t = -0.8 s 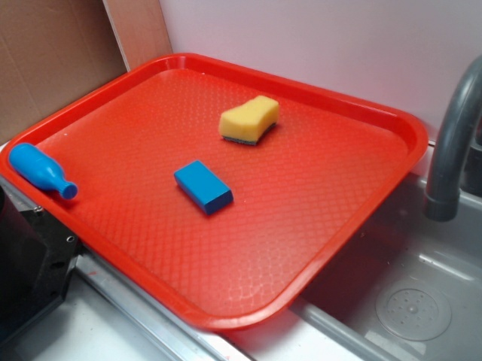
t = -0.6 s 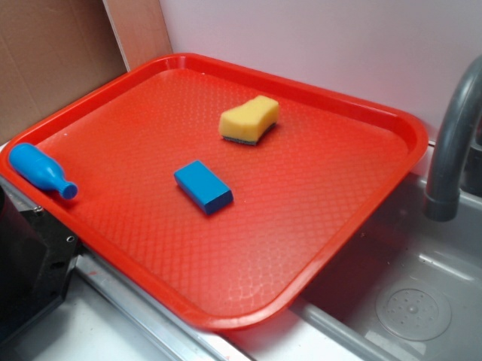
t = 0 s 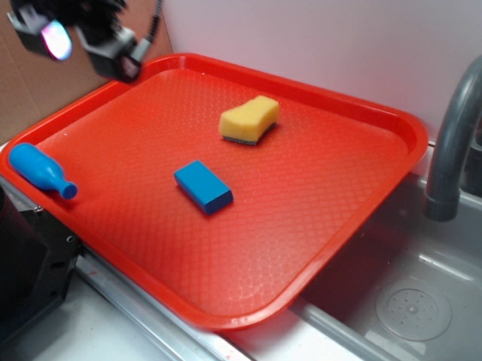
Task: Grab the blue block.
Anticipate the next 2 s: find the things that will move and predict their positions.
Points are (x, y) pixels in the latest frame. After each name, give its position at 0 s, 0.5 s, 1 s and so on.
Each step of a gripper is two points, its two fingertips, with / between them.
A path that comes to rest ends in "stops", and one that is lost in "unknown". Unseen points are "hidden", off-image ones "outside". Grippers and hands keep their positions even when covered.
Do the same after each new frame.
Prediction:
blue rectangular block: (203, 187) (203, 187) (203, 188) (167, 145) (108, 74)
robot's right gripper: (73, 59)/(129, 76) (155, 151)/(220, 134) (177, 190)/(235, 174) (165, 188)/(212, 181) (116, 70)/(155, 72)

